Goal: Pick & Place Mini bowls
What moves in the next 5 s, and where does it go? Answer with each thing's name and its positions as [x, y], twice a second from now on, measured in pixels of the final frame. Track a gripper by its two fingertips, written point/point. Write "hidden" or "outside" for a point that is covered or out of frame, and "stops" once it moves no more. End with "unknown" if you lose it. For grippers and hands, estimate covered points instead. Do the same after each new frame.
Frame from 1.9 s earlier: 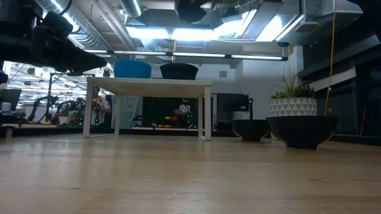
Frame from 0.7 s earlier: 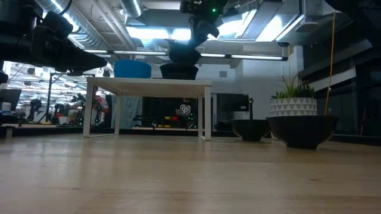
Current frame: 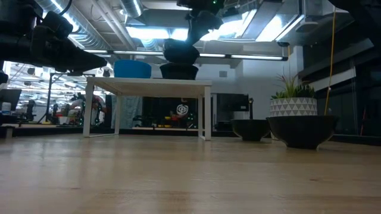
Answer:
black mini bowl: [181, 52] [182, 53] [182, 58] [181, 62] [180, 65] stops
robot's right gripper: [186, 51]/[186, 51] [186, 51]/[186, 51] [188, 54]/[188, 54] [184, 64]/[184, 63] [186, 65]/[186, 64] [185, 64]/[185, 63] [187, 65]/[186, 64] [190, 66]/[189, 64] [185, 53]/[184, 50] [186, 51]/[186, 51] [186, 61]/[186, 61]

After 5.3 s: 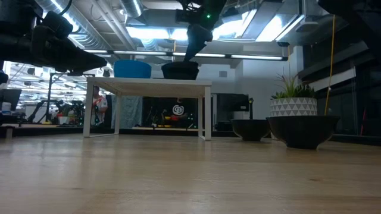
robot's right gripper: [186, 65]/[186, 65] [195, 60]/[195, 60] [199, 68]/[199, 68] [200, 66]/[200, 66] [202, 57]/[202, 57] [203, 40]/[203, 40] [216, 32]/[216, 32] [281, 79]/[280, 82] [319, 118]/[311, 111] [313, 138]/[305, 128] [305, 134]/[304, 133]

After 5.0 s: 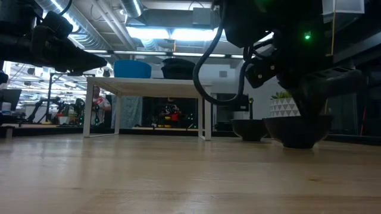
black mini bowl: [298, 131] [304, 131] [297, 127] [270, 107] [235, 77] [200, 48] [180, 30] [169, 21] [171, 24] [180, 36] [186, 49]
robot's right gripper: [305, 134]/[304, 133] [315, 136]/[314, 135] [312, 129]/[311, 129] [280, 104]/[280, 104] [236, 70]/[236, 70] [207, 41]/[207, 41] [186, 18]/[186, 18] [181, 20]/[180, 20] [181, 26]/[180, 26] [191, 37]/[190, 36] [195, 48]/[195, 48]

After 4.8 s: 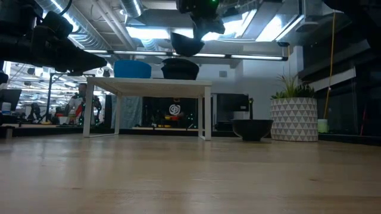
black mini bowl: [187, 45] [185, 56] [183, 59] [181, 62] stops
robot's right gripper: [196, 46]/[196, 45] [193, 57]/[193, 56] [194, 64]/[194, 63] [192, 62]/[191, 61] [194, 61]/[192, 55] [211, 54]/[210, 54] [217, 61]/[215, 61] [247, 94]/[244, 90] [253, 118]/[251, 111] [255, 129]/[253, 121] [249, 129]/[249, 127]

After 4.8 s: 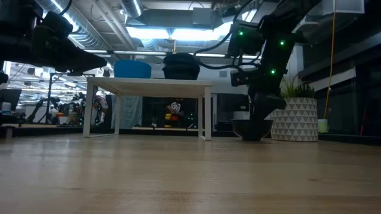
black mini bowl: [252, 130] [254, 130] [256, 130] [239, 106] [216, 77] [177, 15] [163, 3] [166, 6] [183, 15] [199, 25] [189, 35]
robot's right gripper: [251, 129]/[250, 124] [248, 127]/[248, 127] [255, 130]/[255, 130] [262, 127]/[262, 127] [221, 61]/[221, 61] outside outside outside [185, 15]/[185, 15] [199, 20]/[199, 20] [191, 29]/[191, 28]

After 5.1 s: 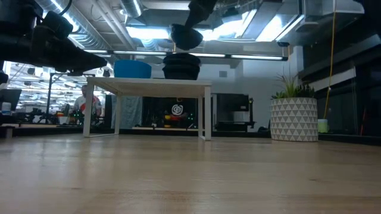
black mini bowl: [186, 37] [188, 53] [184, 58] [181, 63] stops
robot's right gripper: [188, 31]/[188, 30] [186, 47]/[186, 47] [185, 49]/[186, 49] [182, 63]/[182, 63] [182, 54]/[183, 52] [203, 26]/[202, 31] [237, 4]/[229, 17] [302, 23]/[281, 41] [328, 54]/[304, 64] [311, 75]/[297, 76] [320, 77]/[305, 76]

